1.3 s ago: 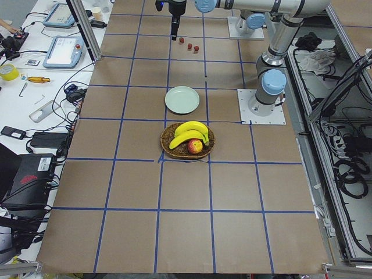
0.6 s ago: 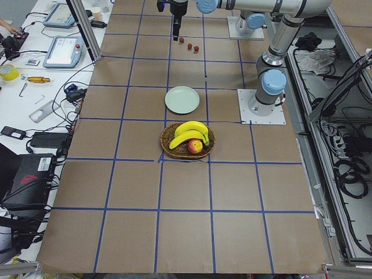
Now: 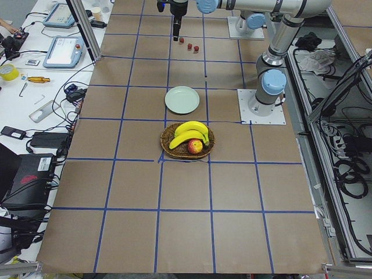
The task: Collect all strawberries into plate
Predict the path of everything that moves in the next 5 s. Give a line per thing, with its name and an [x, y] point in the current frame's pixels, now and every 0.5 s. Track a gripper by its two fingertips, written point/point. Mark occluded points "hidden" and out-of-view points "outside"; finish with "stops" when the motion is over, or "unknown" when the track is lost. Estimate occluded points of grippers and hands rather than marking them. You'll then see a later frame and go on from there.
red strawberry: [181, 40] [181, 40] [181, 40] [181, 40] [181, 40] [181, 40] [181, 40] [181, 40] [180, 39] [174, 37] [178, 52]
right gripper: outside outside outside outside outside [184, 28]/[179, 27] [184, 33]/[179, 31] [183, 38]/[179, 36] [181, 41]/[178, 39] [175, 39]/[172, 37] [178, 54]/[176, 52]

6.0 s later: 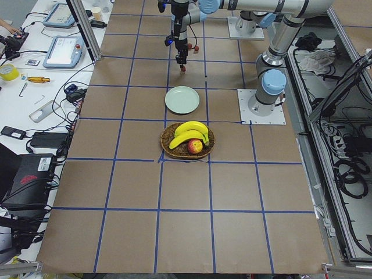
red strawberry: [189, 46] [189, 46] [189, 46] [189, 46] [189, 46] [189, 46] [189, 46] [189, 47] [185, 48] [187, 56] [188, 62]
right gripper: [184, 70]/[181, 68] [179, 58]/[175, 56] [173, 47]/[170, 44] [179, 47]/[176, 44] [184, 47]/[182, 44] [186, 48]/[187, 43] [187, 49]/[191, 43] [188, 49]/[191, 45] [184, 50]/[186, 47] [186, 58]/[188, 54] [187, 63]/[189, 59]

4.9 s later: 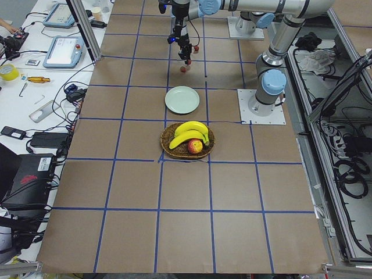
red strawberry: [196, 48] [196, 48] [196, 48] [196, 48] [196, 48] [196, 48] [196, 49] [191, 53] [186, 56] [181, 60] [181, 65]
right gripper: [187, 64]/[189, 60] [184, 60]/[188, 54] [181, 55]/[186, 47] [185, 54]/[188, 46] [190, 54]/[192, 46] [194, 53]/[195, 46] [194, 52]/[195, 48] [189, 55]/[190, 51] [184, 59]/[186, 55] [179, 62]/[181, 59] [178, 66]/[182, 59]

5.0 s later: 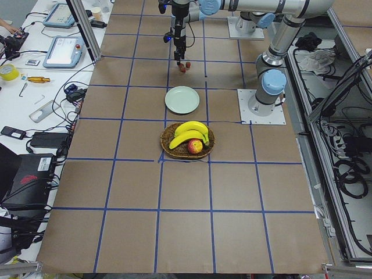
left gripper: [177, 42]/[177, 40] [177, 42]/[177, 40] [177, 42]/[177, 40] [177, 42]/[177, 40] [177, 42]/[177, 40] [177, 42]/[177, 40] [177, 42]/[177, 40] [177, 42]/[177, 40] [177, 48]/[177, 45] [178, 59]/[178, 56] [178, 69]/[178, 65]
right gripper: [178, 66]/[183, 59] [177, 53]/[180, 46] [176, 44]/[178, 37] outside outside outside outside outside outside outside outside

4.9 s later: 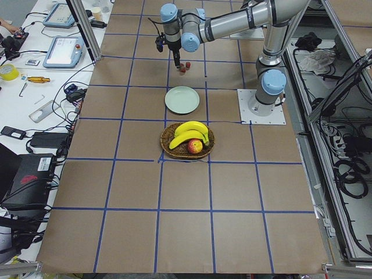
left gripper: [178, 69]/[178, 65] [181, 71]/[181, 66] [184, 73]/[184, 68] [185, 73]/[183, 68] [186, 72]/[183, 68] [187, 71]/[183, 68] [188, 70]/[184, 67] [187, 71]/[183, 67] [187, 71]/[182, 68] [185, 71]/[180, 69] [182, 70]/[179, 69]

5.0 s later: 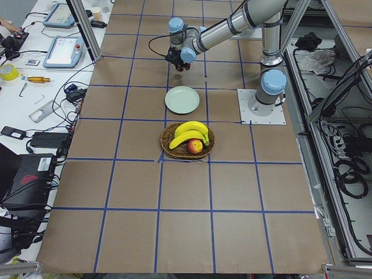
red strawberry: [181, 69] [184, 77] [186, 84] [189, 92] stops
left gripper: [182, 70]/[179, 69] [185, 78]/[182, 77] [187, 86]/[185, 84] [190, 94]/[188, 91] [187, 81]/[185, 78] [185, 70]/[182, 66] [184, 69]/[180, 65] [182, 69]/[180, 66] [181, 69]/[179, 66] [179, 77]/[178, 74] [181, 90]/[180, 88]

